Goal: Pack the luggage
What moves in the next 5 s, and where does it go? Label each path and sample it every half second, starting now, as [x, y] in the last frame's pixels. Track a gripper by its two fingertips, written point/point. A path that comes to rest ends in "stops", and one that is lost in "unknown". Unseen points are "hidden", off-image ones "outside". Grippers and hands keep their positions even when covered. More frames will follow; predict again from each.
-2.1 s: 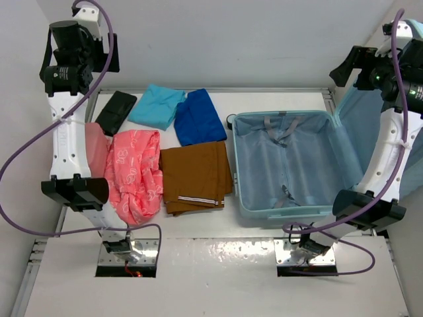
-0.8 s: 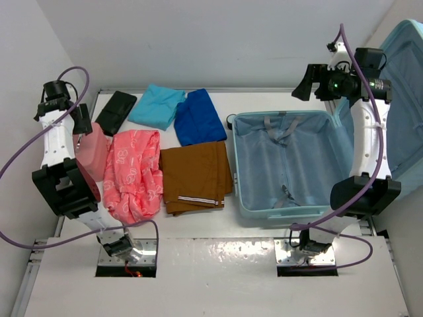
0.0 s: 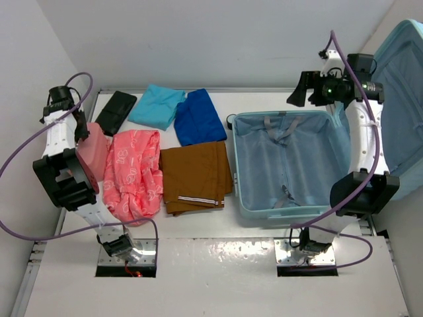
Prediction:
pink case with metal handle: [91, 152] [91, 141] [92, 123] [158, 108] [203, 132] [221, 156] [225, 145] [256, 131] [296, 130] [311, 130] [316, 134]
robot's left gripper: [78, 140]/[84, 139] [78, 147]/[80, 146] [87, 117]/[89, 117] [151, 93]/[152, 95] [205, 124]/[205, 125] [221, 136]/[221, 138] [221, 136]/[221, 139] [187, 93]/[201, 114] [161, 78]/[182, 91] [161, 83]/[181, 93] [162, 84]/[182, 93]
robot's right gripper: [287, 100]/[306, 99] [281, 103]/[299, 100] [279, 108]/[294, 99] [269, 95]/[276, 79] [236, 132]/[236, 109] [223, 141]/[224, 123] [224, 139]/[224, 138] [258, 113]/[259, 112] [302, 114]/[303, 114] [322, 115]/[323, 115] [327, 120]/[328, 120]

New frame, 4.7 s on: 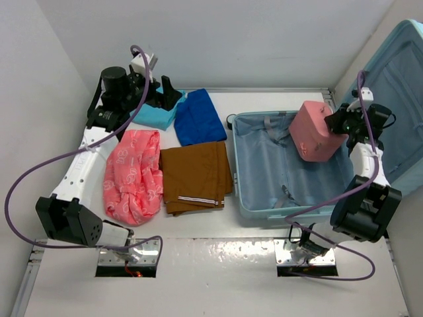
pink case with metal handle: [317, 131] [315, 137] [319, 137] [319, 137] [319, 140] stops
robot's left gripper: [161, 84]/[181, 93] [163, 85]/[183, 94] [164, 84]/[184, 93] [164, 84]/[184, 92] [165, 85]/[185, 93] [164, 84]/[185, 93] [150, 89]/[173, 94] [148, 95]/[172, 100] [180, 126]/[187, 139] [181, 144]/[182, 157] [183, 157]/[183, 162]
robot's right gripper: [327, 117]/[327, 117] [328, 124]/[329, 124] [331, 125]/[332, 125] [326, 124]/[327, 124] [318, 122]/[327, 120] [349, 96]/[349, 96] [321, 123]/[321, 123] [318, 95]/[331, 92] [272, 117]/[284, 111] [271, 126]/[281, 120] [270, 125]/[279, 119]

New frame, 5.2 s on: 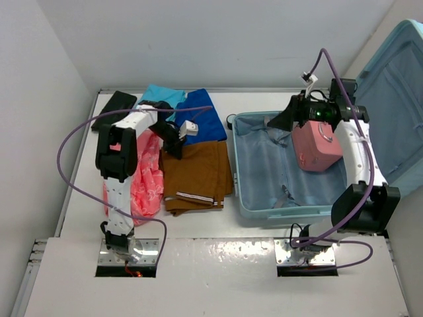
folded brown trousers: [196, 176] [203, 166] [204, 166] [208, 160] [229, 137] [257, 148] [267, 151] [272, 153] stops
robot's left gripper: [183, 157]/[183, 158] [196, 138]/[196, 140] [197, 139]/[197, 141] [197, 140]/[197, 141] [172, 96]/[187, 118] [170, 95]/[187, 114] [169, 97]/[186, 115] [163, 101]/[182, 116] [167, 109]/[188, 115] [186, 117]/[206, 117] [186, 125]/[202, 125]
robot's right gripper: [267, 123]/[275, 117] [232, 136]/[238, 126] [216, 154]/[221, 140] [208, 148]/[209, 147] [249, 127]/[249, 127] [281, 151]/[282, 152] [289, 149]/[291, 149] [284, 143]/[298, 144] [291, 101]/[310, 99] [284, 119]/[302, 118] [289, 121]/[307, 120]

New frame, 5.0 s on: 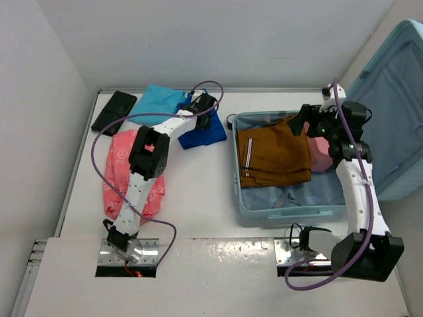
dark blue cloth: [200, 120] [199, 126] [199, 135] [220, 147] [270, 166] [298, 177] [311, 181] [323, 185] [329, 188] stops
robot's left gripper: [186, 125]/[202, 125] [190, 126]/[202, 125] [196, 127]/[196, 127] [229, 113]/[229, 113] [278, 146]/[278, 146] [320, 168]/[320, 168] [324, 173]/[325, 181] [296, 130]/[306, 145] [163, 75]/[186, 78] [164, 113]/[182, 119] [163, 109]/[177, 114]
robot's right gripper: [289, 121]/[307, 120] [297, 121]/[316, 120] [300, 118]/[318, 117] [333, 123]/[353, 128] [367, 107]/[387, 120] [379, 80]/[404, 91] [372, 84]/[400, 93] [361, 81]/[385, 90] [318, 89]/[334, 95] [312, 94]/[328, 99] [311, 96]/[328, 101]

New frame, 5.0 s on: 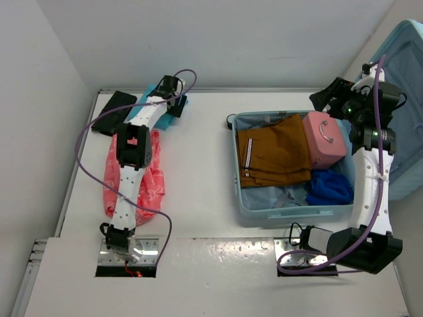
turquoise cloth: [157, 107] [168, 113] [213, 129] [268, 154] [273, 187] stops
flat black pouch: [114, 113] [114, 113] [114, 113] [114, 113] [114, 113] [114, 113] [114, 113] [114, 113] [128, 108] [189, 98] [266, 126]
robot's left gripper: [162, 108]/[177, 114] [177, 114]/[177, 114] [221, 107]/[221, 107] [280, 169]/[280, 169] [278, 192]/[278, 203] [234, 93]/[252, 107] [111, 91]/[131, 94] [113, 114]/[131, 119] [122, 116]/[122, 116] [201, 89]/[201, 89] [264, 132]/[264, 132]
robot's right gripper: [312, 96]/[328, 101] [310, 99]/[327, 104] [325, 99]/[342, 105] [370, 90]/[380, 103] [375, 87]/[383, 100] [351, 89]/[362, 98] [300, 104]/[315, 107] [299, 108]/[315, 110] [300, 108]/[313, 111] [305, 106]/[319, 109] [346, 103]/[360, 112]

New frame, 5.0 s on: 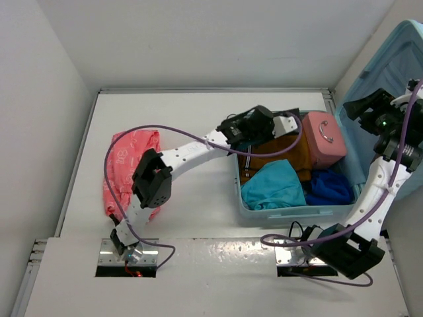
flat black pouch: [268, 126] [266, 145] stops
pink patterned garment: [133, 176] [133, 176] [133, 176] [133, 176] [134, 176] [137, 176] [151, 170] [160, 168] [161, 169] [186, 159] [211, 150]
robot's left gripper: [264, 132]/[264, 132] [265, 152]/[265, 153] [251, 117]/[269, 132] [124, 106]/[147, 102] [102, 170]/[122, 161] [131, 175]/[144, 169] [157, 166]/[168, 160] [160, 170]/[171, 166] [162, 171]/[174, 166] [127, 122]/[144, 117] [130, 120]/[145, 115]
robot's right gripper: [346, 103]/[360, 112] [346, 107]/[358, 116] [330, 113]/[334, 115] [233, 133]/[244, 132] [167, 151]/[180, 160] [159, 160]/[171, 170] [165, 157]/[175, 168] [167, 153]/[176, 164] [171, 160]/[171, 161] [192, 146]/[192, 146] [241, 138]/[242, 139]

